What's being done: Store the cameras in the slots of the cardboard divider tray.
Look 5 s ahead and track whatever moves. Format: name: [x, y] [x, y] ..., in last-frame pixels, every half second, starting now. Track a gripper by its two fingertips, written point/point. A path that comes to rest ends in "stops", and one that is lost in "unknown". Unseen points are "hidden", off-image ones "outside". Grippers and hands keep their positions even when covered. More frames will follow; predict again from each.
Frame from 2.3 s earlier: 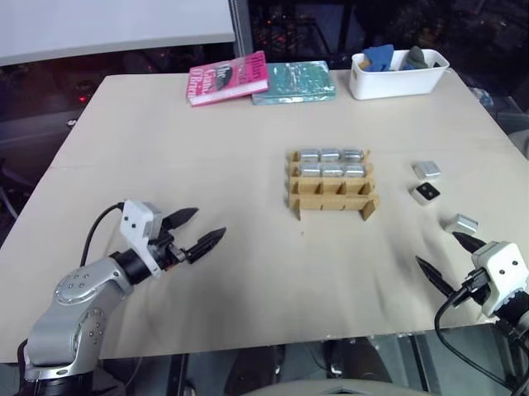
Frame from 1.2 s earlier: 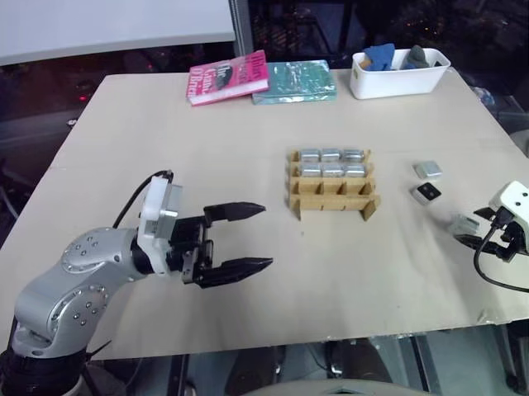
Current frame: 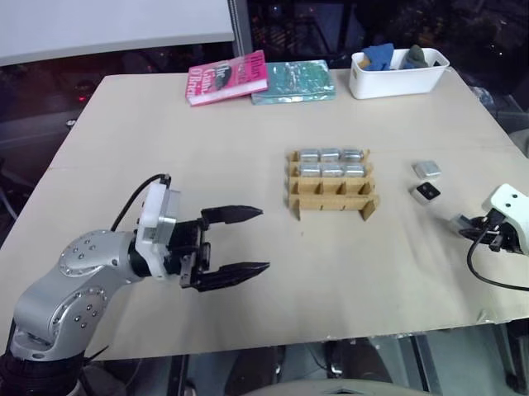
small silver camera: [461, 224] [352, 201] [311, 204] [309, 196] [312, 183] [311, 173] [308, 182] [307, 188] [309, 189] stops
small silver camera with black face: [425, 193] hidden hidden hidden hidden [422, 191] [422, 191] [422, 191] [424, 192] [424, 191] [411, 186]
left gripper: [264, 212]/[270, 265] [280, 198]/[287, 247] [292, 188]/[300, 240] [298, 180]/[304, 221] [303, 172]/[308, 198] [305, 167]/[310, 183] [304, 172]/[305, 190] [303, 159]/[304, 185] [295, 174]/[304, 204] [286, 188]/[301, 218] [291, 180]/[306, 204]
right gripper: [458, 232]/[468, 220] [353, 212]/[356, 193] [312, 216]/[316, 193] [327, 223]/[340, 197] [350, 230]/[373, 200] [372, 233]/[403, 202] [377, 238]/[410, 207] [395, 228]/[430, 204] [412, 203]/[436, 189] [416, 195]/[431, 182] [401, 197]/[418, 177]

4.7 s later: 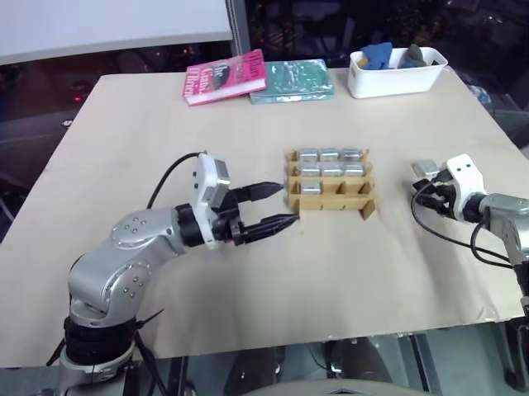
small silver camera with black face: [424, 191] [397, 185] [362, 181] [322, 167] [335, 173] [333, 183] [330, 188] stops
small silver camera: [427, 169] [428, 170] [429, 170] [433, 172] [428, 170] [427, 169] [423, 168] [422, 167] [415, 166] [398, 163] [392, 165]
left gripper: [284, 186]/[299, 216] [298, 179]/[311, 199] [317, 175]/[326, 188] [319, 164]/[326, 169] [334, 166]/[339, 177] [333, 172]/[336, 188] [320, 144]/[327, 169] [282, 163]/[300, 200] [279, 172]/[301, 206] [300, 169]/[323, 191] [301, 171]/[324, 192]
right gripper: [416, 198]/[430, 182] [387, 198]/[405, 174] [351, 201]/[374, 165] [341, 206]/[371, 168] [390, 228]/[429, 200] [402, 233]/[444, 208] [403, 201]/[435, 192] [410, 177]/[436, 170] [400, 177]/[422, 167] [375, 186]/[397, 167] [380, 167]/[407, 163]

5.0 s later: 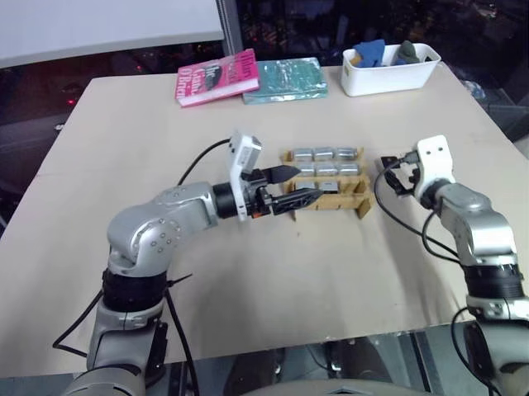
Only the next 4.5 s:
small silver camera: [392, 165] [389, 163] [385, 163] [351, 177] [348, 181] [347, 158] [363, 174] [361, 180] [360, 186] [360, 189]
left gripper: [301, 171]/[324, 192] [283, 172]/[310, 191] [301, 154]/[322, 160] [345, 167]/[352, 171] [343, 172]/[350, 175] [346, 150]/[352, 156] [357, 163]/[362, 177] [314, 156]/[327, 173] [271, 150]/[291, 170] [231, 171]/[257, 192]
right gripper: [380, 167]/[407, 163] [375, 168]/[394, 154] [369, 172]/[391, 149] [336, 191]/[357, 163] [318, 195]/[350, 151] [381, 221]/[421, 192] [414, 242]/[462, 216] [420, 238]/[464, 212] [425, 234]/[466, 208] [436, 232]/[474, 207]

